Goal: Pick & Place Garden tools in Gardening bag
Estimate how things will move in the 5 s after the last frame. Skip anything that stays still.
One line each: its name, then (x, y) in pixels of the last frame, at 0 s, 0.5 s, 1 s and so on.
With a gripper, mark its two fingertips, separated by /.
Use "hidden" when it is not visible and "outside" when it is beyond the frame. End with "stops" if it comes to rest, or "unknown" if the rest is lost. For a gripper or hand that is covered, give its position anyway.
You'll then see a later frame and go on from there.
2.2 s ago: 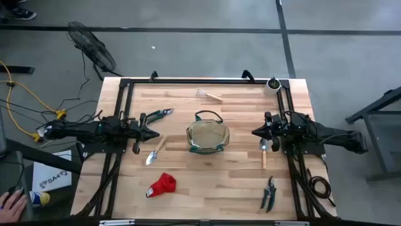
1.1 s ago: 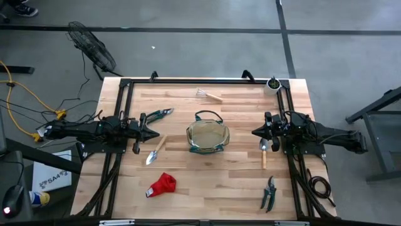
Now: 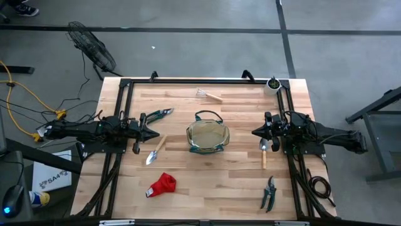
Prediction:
robot's right gripper: (251, 133)/(251, 132) (251, 133)/(251, 132) (251, 133)/(251, 133) (251, 133)/(251, 133) (251, 126)/(251, 126) (251, 122)/(251, 122) (251, 123)/(251, 123) (251, 126)/(251, 126) (251, 124)/(251, 124) (248, 127)/(248, 127) (253, 134)/(253, 134)

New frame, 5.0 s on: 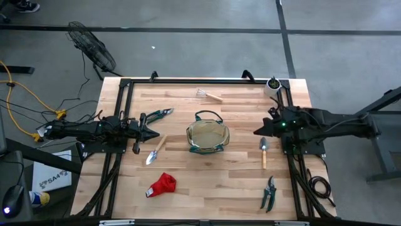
teal-handled pruning shears: (269, 195) (269, 195) (269, 195) (269, 195) (269, 195) (269, 195) (269, 195) (269, 195) (268, 195) (269, 194) (263, 186)
robot's right gripper: (253, 134)/(253, 134) (258, 151)/(258, 151) (270, 175)/(270, 175) (274, 181)/(274, 181) (274, 181)/(274, 181) (275, 186)/(279, 183) (265, 203)/(272, 202) (260, 204)/(267, 203) (259, 199)/(266, 198) (264, 196)/(267, 196) (260, 200)/(261, 200)

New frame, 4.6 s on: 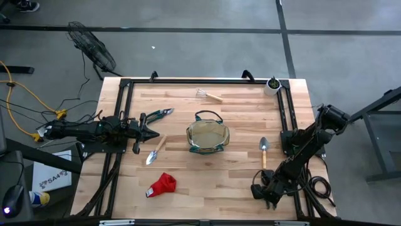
teal-handled pruning shears: (269, 193) (262, 184) (254, 174) (246, 164) (244, 155) (242, 145) (240, 136) (238, 130) (239, 124) (242, 118) (246, 111)
robot's left gripper: (159, 136)/(159, 136) (159, 136)/(159, 136) (159, 136)/(159, 136) (159, 136)/(159, 136) (159, 135)/(159, 135) (160, 133)/(160, 133) (159, 131)/(159, 131) (157, 123)/(157, 125) (164, 119)/(163, 125) (188, 119)/(188, 127) (212, 121)/(212, 129)
robot's right gripper: (265, 196)/(266, 196) (257, 200)/(258, 200) (249, 186)/(249, 186) (243, 171)/(244, 171) (242, 162)/(242, 162) (238, 149)/(239, 149) (235, 140)/(235, 141) (233, 135)/(234, 135) (234, 129)/(234, 129) (238, 122)/(238, 122) (244, 116)/(243, 115)

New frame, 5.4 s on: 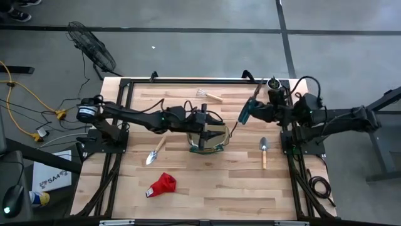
teal-handled pruning shears: (249, 105) (255, 99) (256, 97) (255, 97) (253, 98) (253, 98) (253, 98) (252, 98) (251, 99) (248, 101) (239, 110)
robot's left gripper: (226, 125)/(226, 133) (237, 124)/(237, 132) (240, 124)/(240, 132) (241, 123)/(240, 132) (241, 125)/(240, 134) (240, 128)/(240, 136) (240, 133)/(240, 134) (238, 133)/(238, 133) (230, 127)/(230, 127) (228, 126)/(228, 126) (229, 123)/(229, 123)
robot's right gripper: (247, 110)/(246, 110) (253, 102)/(251, 102) (253, 104)/(252, 104) (252, 103)/(250, 102) (250, 104)/(248, 103) (250, 104)/(249, 103) (250, 104)/(249, 104) (249, 105)/(248, 104) (247, 106)/(246, 105) (246, 105)/(244, 104) (246, 105)/(243, 103)

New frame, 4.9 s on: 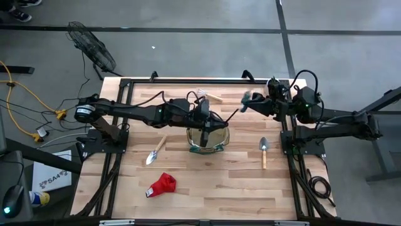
teal-handled pruning shears: (246, 102) (220, 130) (223, 117) (225, 126) (217, 120) (219, 119) (220, 121) (221, 120) (225, 122) (227, 120) (231, 122)
beige and green gardening bag: (208, 134) (196, 151) (193, 154) stops
robot's left gripper: (228, 125)/(228, 125) (231, 117)/(231, 117) (230, 108)/(230, 108) (229, 110)/(229, 110) (229, 107)/(229, 107) (229, 107)/(229, 107) (229, 109)/(229, 109) (229, 109)/(229, 109) (229, 111)/(229, 111) (228, 110)/(228, 114) (213, 106)/(213, 114)
robot's right gripper: (246, 105)/(243, 103) (245, 105)/(242, 104) (246, 110)/(243, 107) (245, 114)/(243, 110) (231, 119)/(231, 108) (224, 116)/(226, 104) (221, 110)/(223, 101) (222, 107)/(223, 104) (224, 105)/(224, 105) (228, 105)/(228, 105) (232, 110)/(232, 110)

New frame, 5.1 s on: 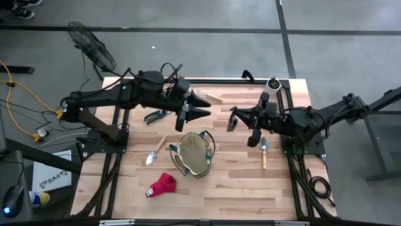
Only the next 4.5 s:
teal-handled pruning shears: (232, 123) (240, 133) (232, 145) (219, 158) (212, 164) (209, 165) (213, 162) (216, 164) (214, 170) (213, 178)
robot's left gripper: (210, 105)/(210, 113) (194, 107)/(196, 115) (183, 113)/(183, 121) (175, 110)/(175, 118) (168, 111)/(168, 119) (164, 109)/(164, 118) (162, 107)/(163, 116) stops
robot's right gripper: (233, 111)/(234, 111) (245, 120)/(245, 120) (238, 139)/(238, 139) (222, 152)/(222, 151) (212, 158)/(212, 158) (209, 157)/(209, 157) (211, 148)/(212, 148) (223, 156)/(223, 156) (222, 160)/(222, 160) (217, 169)/(217, 169)

